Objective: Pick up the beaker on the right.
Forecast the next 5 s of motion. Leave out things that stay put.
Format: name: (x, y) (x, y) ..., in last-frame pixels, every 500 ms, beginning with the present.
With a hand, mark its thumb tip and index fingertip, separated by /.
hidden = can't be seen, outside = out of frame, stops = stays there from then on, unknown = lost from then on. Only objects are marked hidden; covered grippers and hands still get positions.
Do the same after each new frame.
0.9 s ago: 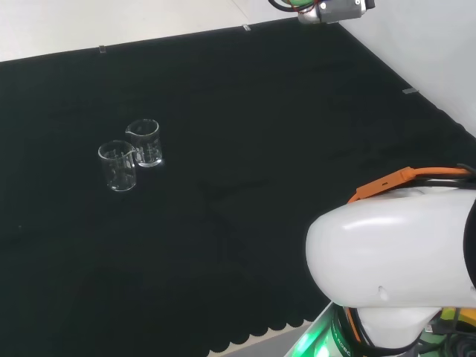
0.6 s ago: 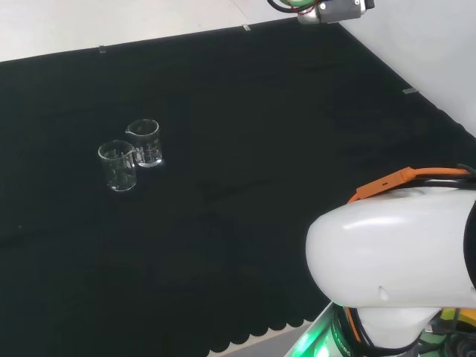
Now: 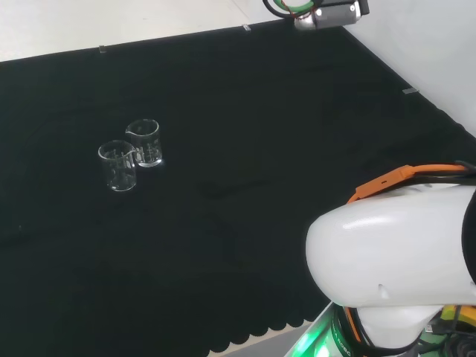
black and white robot hand: outside (234, 6)/(237, 0) (223, 30)/(225, 0) (210, 60)/(216, 19) (201, 77)/(204, 38) (188, 87)/(187, 50) (184, 104)/(178, 69) (181, 116)/(173, 83) (180, 125)/(170, 91) (178, 132)/(167, 97) (167, 141)/(156, 107)

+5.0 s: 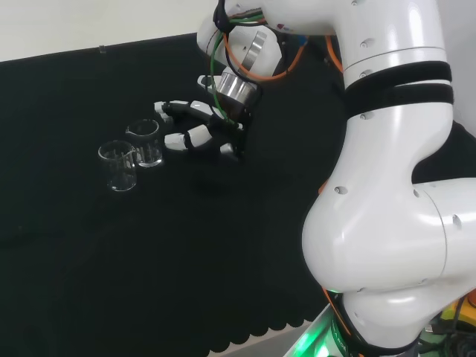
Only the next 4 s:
black and white robot hand: (167, 141)/(156, 107) (162, 143)/(152, 109) (158, 145)/(148, 110) (153, 146)/(144, 112) (149, 146)/(140, 113) (146, 146)/(137, 113) (144, 147)/(135, 115) (135, 150)/(126, 117) (133, 155)/(130, 135)

